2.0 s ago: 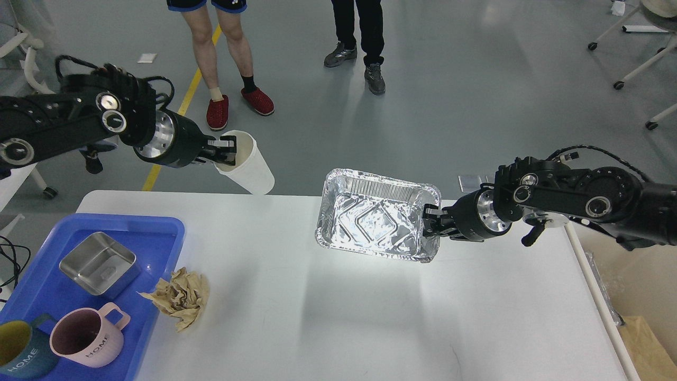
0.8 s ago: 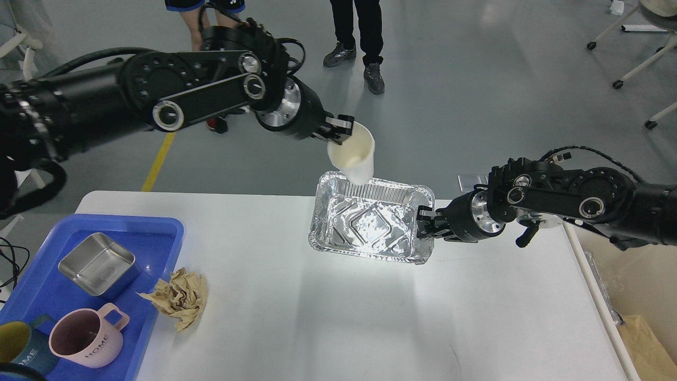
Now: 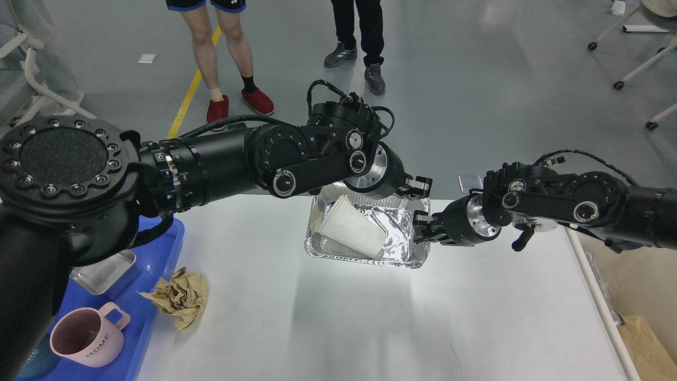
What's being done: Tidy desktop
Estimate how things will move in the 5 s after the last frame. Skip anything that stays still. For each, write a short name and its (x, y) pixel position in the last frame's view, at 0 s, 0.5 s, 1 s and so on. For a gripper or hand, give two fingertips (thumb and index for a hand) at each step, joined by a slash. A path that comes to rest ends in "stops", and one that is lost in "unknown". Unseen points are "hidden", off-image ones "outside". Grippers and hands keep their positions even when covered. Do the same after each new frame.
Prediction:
white paper cup: (351, 226) (353, 238) (355, 237) (355, 241) (346, 244) (343, 246) stops
aluminum foil tray: (368, 225) (367, 225) (367, 225) (367, 225) (358, 228) (354, 231) stops
crumpled brown paper: (180, 297) (180, 297) (180, 297) (180, 297) (180, 297) (180, 297) (180, 297) (181, 298) (189, 302) (198, 295) (193, 263)
robot's left gripper: (414, 195)/(398, 192) (409, 208)/(372, 206) (418, 190)/(378, 187) (297, 155)/(264, 155) (166, 170)/(129, 180) (88, 216)/(47, 233) (147, 244)/(111, 259) (192, 272)/(159, 287) (202, 288)/(171, 304) (206, 285)/(198, 289) (193, 244)/(193, 244)
robot's right gripper: (413, 237)/(413, 237) (413, 236)/(413, 236) (413, 236)/(413, 236) (412, 239)/(412, 239) (402, 241)/(402, 241) (400, 243)/(400, 243) stops

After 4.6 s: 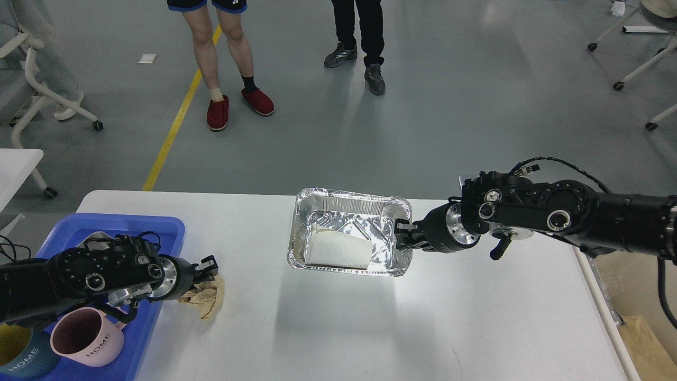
crumpled brown paper: (200, 293) (178, 245) (120, 177) (120, 140) (227, 160) (329, 191) (353, 217) (362, 217) (381, 217) stops
robot's left gripper: (201, 275)/(200, 275) (180, 232)/(180, 232) (119, 143)/(117, 143) (111, 115)/(108, 116) (252, 134)/(248, 134) (336, 176)/(331, 176) (366, 200)/(343, 202) (374, 188)/(339, 193) (359, 125)/(331, 150) (238, 99)/(246, 143) (160, 120)/(195, 153)

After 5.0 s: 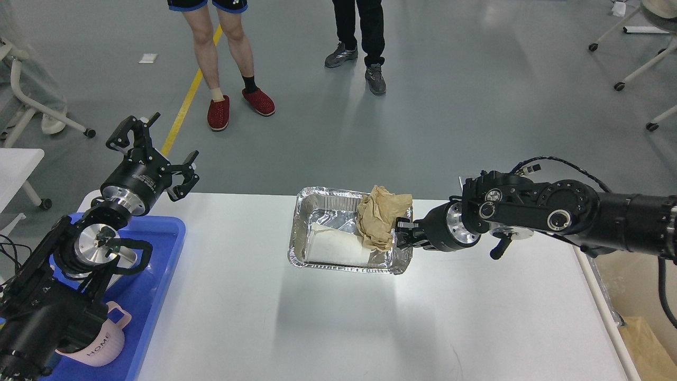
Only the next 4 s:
white paper cup: (338, 246) (419, 213) (529, 221) (628, 245) (614, 314) (618, 321) (615, 320) hidden hidden
aluminum foil tray: (351, 231) (438, 202) (549, 220) (645, 254) (632, 329) (634, 334) (632, 333) hidden hidden
crumpled brown paper: (382, 217) (472, 195) (582, 228) (673, 274) (650, 343) (651, 362) (648, 358) (647, 359) hidden
human hand: outside outside outside outside outside outside outside (550, 88)/(556, 97) (607, 246)/(615, 260)
robot's left gripper: (160, 120)/(195, 154) (168, 138)/(202, 170) (176, 141)/(209, 173) (184, 146)/(216, 179) (184, 150)/(215, 182) stops
robot's right gripper: (397, 242)/(397, 242) (462, 226)/(462, 226) (621, 247)/(621, 247) outside outside outside (570, 118)/(550, 157) (503, 98)/(474, 132) (505, 104)/(474, 136)

